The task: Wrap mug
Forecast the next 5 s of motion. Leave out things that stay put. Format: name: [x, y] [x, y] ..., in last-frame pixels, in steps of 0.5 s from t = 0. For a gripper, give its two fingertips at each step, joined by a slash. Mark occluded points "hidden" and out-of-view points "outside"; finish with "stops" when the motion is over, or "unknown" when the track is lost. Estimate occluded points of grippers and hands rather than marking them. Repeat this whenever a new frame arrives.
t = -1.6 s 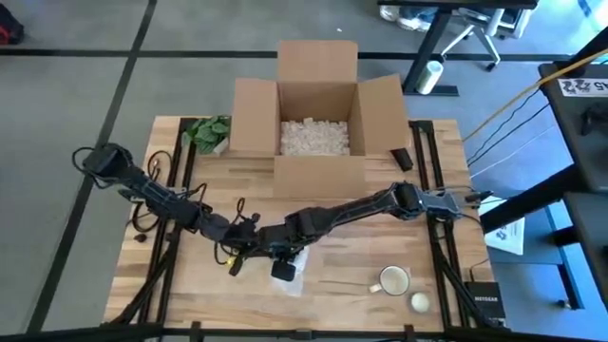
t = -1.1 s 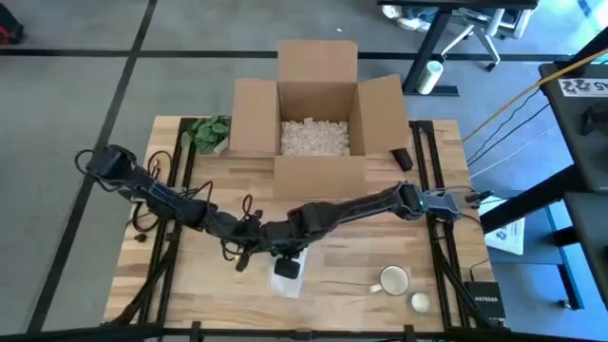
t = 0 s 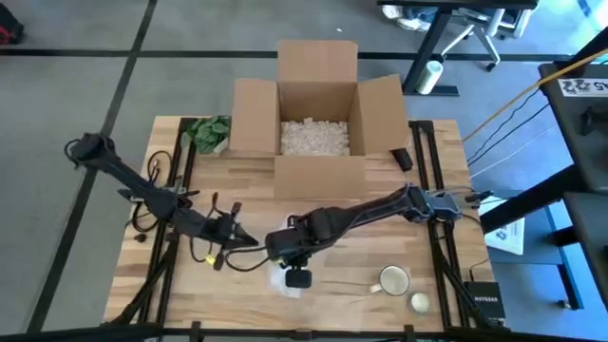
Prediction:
bubble-wrapped green item: [288, 256] [288, 256] [288, 256] [288, 256] [284, 252] [276, 217] [271, 166] [294, 116] [301, 103] [319, 131] [316, 143]
left gripper: [257, 245]/[258, 242] [254, 246]/[255, 243] [251, 246]/[252, 243] [250, 246]/[251, 243] [249, 245]/[250, 243] [249, 245]/[250, 242] [250, 244]/[251, 241] [250, 244]/[251, 241] [255, 235]/[256, 232] [258, 225]/[259, 222] [257, 224]/[257, 221]
right gripper: [285, 265]/[284, 238] [285, 268]/[283, 240] [285, 272]/[281, 241] [284, 268]/[281, 243] [280, 257]/[277, 235] [282, 225]/[281, 204] [289, 175]/[294, 156] [307, 122]/[317, 105] [312, 101]/[322, 86] [310, 124]/[320, 111] [305, 138]/[315, 126]

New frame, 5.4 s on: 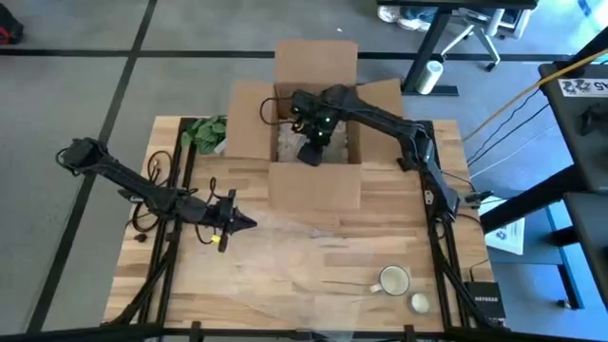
right gripper: [300, 143]/[313, 123] [303, 125]/[313, 110] [318, 99]/[325, 89] [334, 167]/[338, 160] [356, 231]/[358, 226] [385, 269]/[386, 267] [405, 267]/[406, 264] [406, 259]/[407, 254] [398, 264]/[398, 256] [390, 269]/[389, 258] [393, 276]/[387, 266]

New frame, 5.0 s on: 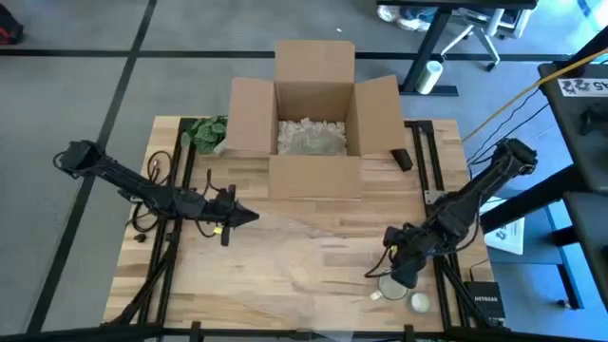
white mug: [391, 285] [391, 285] [391, 285] [390, 286] [378, 281] [347, 273] [301, 264] [282, 261] [287, 260] stops
left gripper: [258, 218]/[259, 215] [258, 218]/[259, 215] [258, 218]/[259, 215] [258, 218]/[259, 215] [258, 219]/[259, 216] [253, 225]/[254, 222] [241, 235]/[242, 232] [233, 242]/[233, 239] stops
right gripper: [393, 276]/[387, 266] [394, 278]/[388, 269] [392, 278]/[388, 271] [388, 278]/[384, 272] [376, 273]/[373, 266] [344, 265]/[342, 258] [296, 256]/[295, 249] [278, 254]/[276, 247] stops

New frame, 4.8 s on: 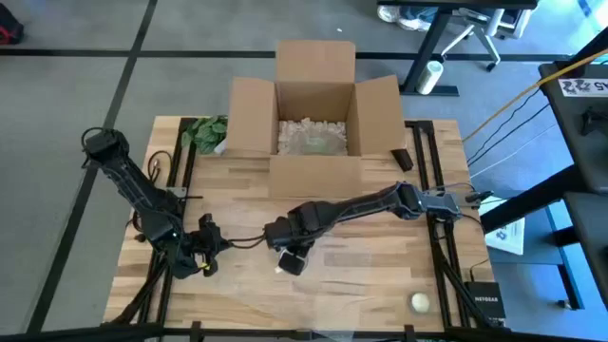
left gripper: [233, 246]/[233, 243] [233, 246]/[233, 243] [233, 246]/[233, 243] [233, 246]/[233, 243] [233, 246]/[233, 243] [232, 246]/[233, 243] [232, 246]/[233, 243] [234, 250]/[235, 247] [239, 249]/[239, 246] [250, 232]/[250, 229] [257, 220]/[257, 218]
right gripper: [283, 254]/[281, 247] [283, 255]/[281, 249] [283, 257]/[280, 250] [286, 259]/[281, 249] [284, 256]/[280, 246] [296, 253]/[293, 245] [316, 253]/[316, 245] [338, 266]/[340, 260] [358, 272]/[360, 267] [369, 246]/[370, 243] [368, 254]/[369, 251]

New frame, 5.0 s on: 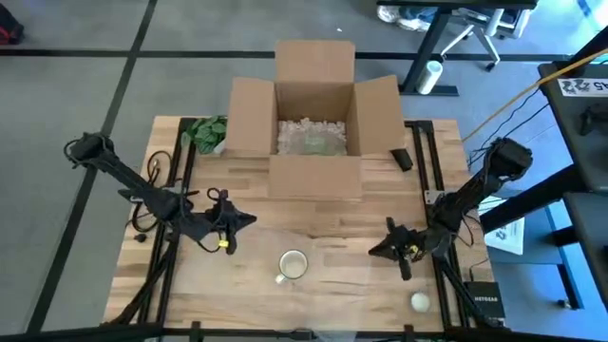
left gripper: [257, 220]/[257, 218] [256, 224]/[256, 221] [251, 236]/[252, 233] [236, 238]/[236, 233] [226, 235]/[226, 229] [215, 231]/[215, 225] [223, 233]/[224, 228] [236, 237]/[237, 233] [249, 239]/[250, 236] [264, 245]/[265, 242] [285, 266]/[286, 263]
right gripper: [368, 254]/[369, 251] [363, 255]/[363, 252] [362, 250]/[362, 247] [361, 245]/[361, 242] [361, 245]/[361, 242] [361, 244]/[361, 241] [361, 244]/[361, 242] [360, 245]/[360, 242] [358, 247]/[358, 245] [340, 257]/[340, 254] [320, 258]/[320, 255]

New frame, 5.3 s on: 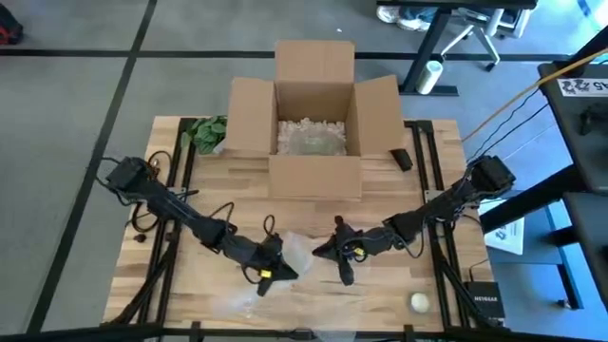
clear bubble wrap sheet: [296, 283] [301, 286] [303, 288] stops
left gripper: [297, 278]/[298, 276] [306, 282]/[307, 279] [307, 292]/[309, 288] [283, 327]/[287, 324] [291, 273]/[293, 270] [287, 269]/[288, 267] [279, 284]/[280, 281] [270, 299]/[271, 296] [269, 284]/[270, 280] [261, 276]/[261, 271] [247, 276]/[247, 271]
right gripper: [313, 254]/[313, 251] [311, 241]/[311, 238] [320, 222]/[320, 219] [325, 217]/[325, 214] [314, 243]/[314, 241] [306, 254]/[306, 251] [299, 260]/[299, 256] [293, 265]/[292, 260] stops

